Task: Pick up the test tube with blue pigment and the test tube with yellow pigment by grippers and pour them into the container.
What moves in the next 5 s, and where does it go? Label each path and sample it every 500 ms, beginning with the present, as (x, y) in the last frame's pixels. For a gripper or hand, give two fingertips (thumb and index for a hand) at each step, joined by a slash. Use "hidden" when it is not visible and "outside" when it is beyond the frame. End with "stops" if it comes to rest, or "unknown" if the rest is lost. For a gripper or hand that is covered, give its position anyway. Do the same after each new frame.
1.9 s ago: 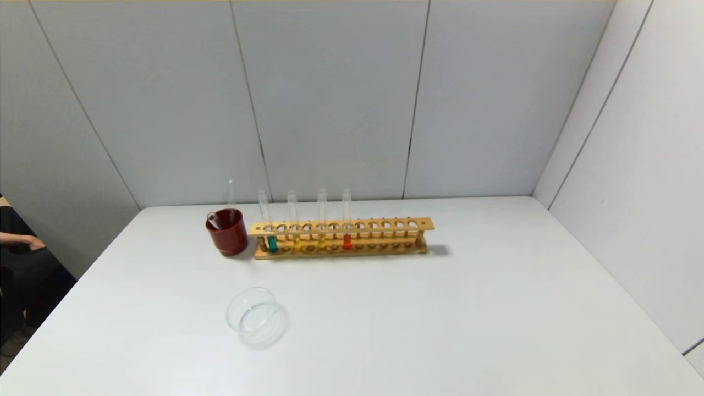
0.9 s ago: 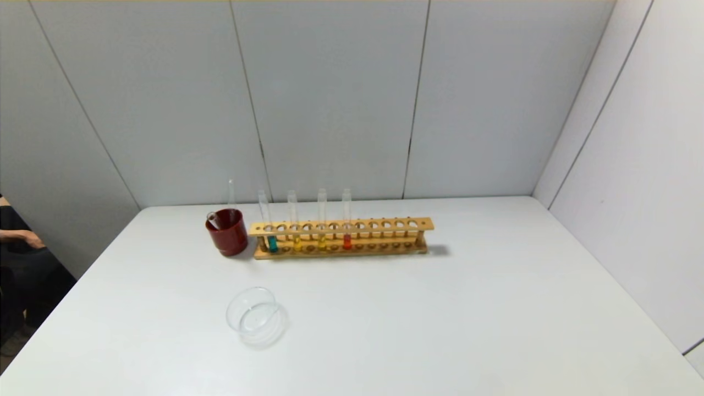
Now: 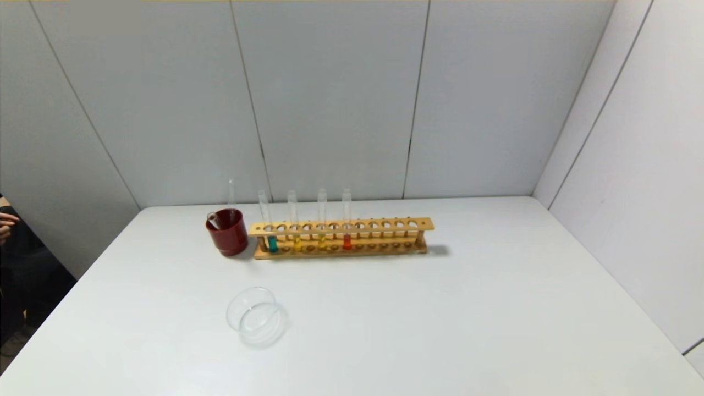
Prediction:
robot's left gripper: outside outside (39, 181)/(107, 187) (141, 179)/(194, 181) (207, 183)/(253, 187) (234, 194)/(277, 197) (243, 200)/(284, 202) (247, 201)/(287, 203) (249, 203)/(288, 205) (246, 204)/(285, 206) (256, 205)/(274, 206)

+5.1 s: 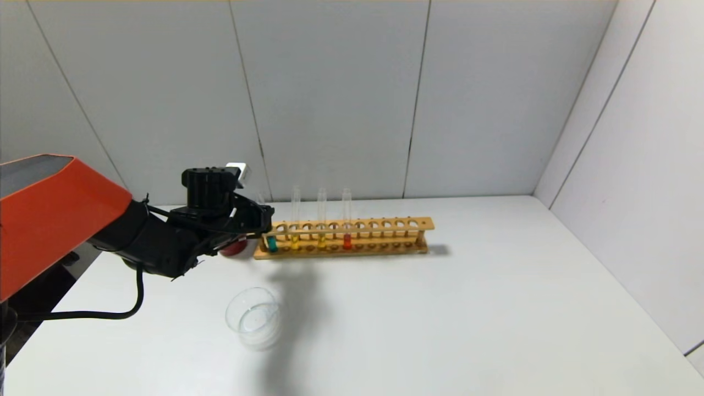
test tube with blue pigment: (267, 221) (265, 220) (259, 206) (240, 177) (201, 174) (180, 205) (158, 237) (143, 263) (156, 270) (176, 270) (199, 269)
robot's left gripper: (259, 206)/(272, 206) (264, 207)/(270, 207) (258, 192)/(264, 192) (237, 160)/(244, 160) (198, 157)/(207, 158) (153, 163)/(164, 164) (132, 203)/(143, 205) (143, 245)/(153, 251) (158, 254)/(166, 260) (175, 259)/(181, 267) (216, 252)/(222, 259)

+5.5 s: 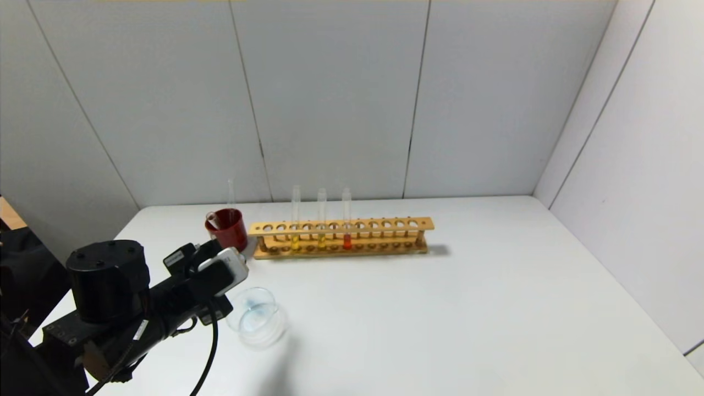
test tube with blue pigment: (222, 268) (225, 267) (219, 273) (213, 274) (208, 275) (208, 278) (205, 274) (213, 272) stops
bystander's hand: outside outside (15, 223)/(22, 231) (17, 220)/(22, 227) (19, 217)/(23, 222) (13, 215)/(11, 208) (14, 214)/(9, 204) stops
robot's left gripper: (235, 251)/(240, 259) (234, 251)/(238, 259) (225, 256)/(229, 264) (215, 268)/(218, 276) (212, 265)/(214, 273) (214, 269)/(215, 277) (212, 264)/(213, 272) (221, 263)/(221, 271) stops

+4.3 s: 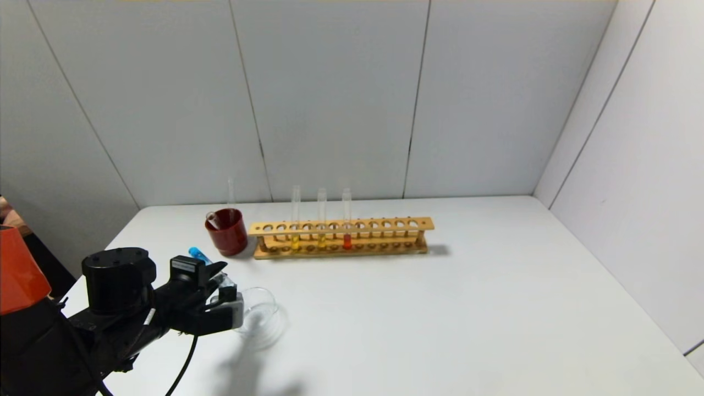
test tube with blue pigment: (216, 274) (217, 275) (215, 274) (218, 273) (222, 273) (226, 273) (230, 273) (231, 270) (232, 266) (232, 262) (230, 255)
robot's left gripper: (223, 265)/(223, 273) (223, 267)/(223, 275) (221, 266)/(221, 274) (224, 267)/(224, 274) (227, 267)/(227, 274) (230, 268)/(228, 275) (237, 267)/(236, 274) (242, 260)/(241, 267) stops

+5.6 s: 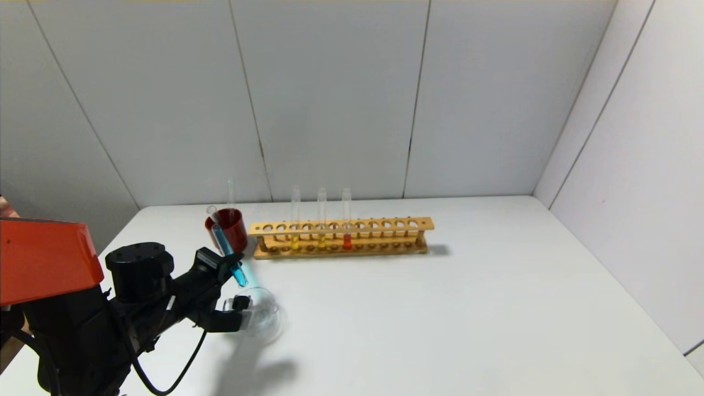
test tube with blue pigment: (228, 248) (228, 247) (225, 249) (225, 250) (225, 250) (225, 248) (225, 242) (222, 240) (220, 239) (218, 237) (214, 235)
robot's left gripper: (240, 256)/(239, 262) (239, 254)/(238, 260) (237, 253)/(235, 259) (237, 252)/(235, 258) (237, 250)/(235, 256) (237, 249)/(235, 255) (235, 243)/(233, 249) (234, 242)/(231, 247) (230, 241)/(227, 246) (230, 240)/(227, 245) (225, 237)/(222, 242)

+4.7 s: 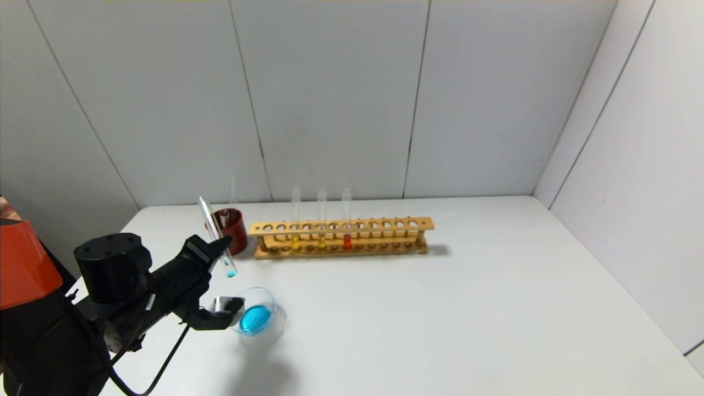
test tube with blue pigment: (217, 236) (212, 233) (211, 226) (204, 191) hidden hidden (184, 191) (185, 186) (192, 190) (201, 200) (206, 206)
robot's left gripper: (229, 239)/(226, 245) (225, 237)/(222, 242) (222, 230)/(220, 236) (221, 185)/(223, 193) (189, 175)/(198, 180) (165, 172)/(175, 173) (178, 177)/(188, 176) (175, 170)/(184, 169) (178, 174)/(187, 173) (193, 185)/(200, 184) (200, 190)/(207, 189)

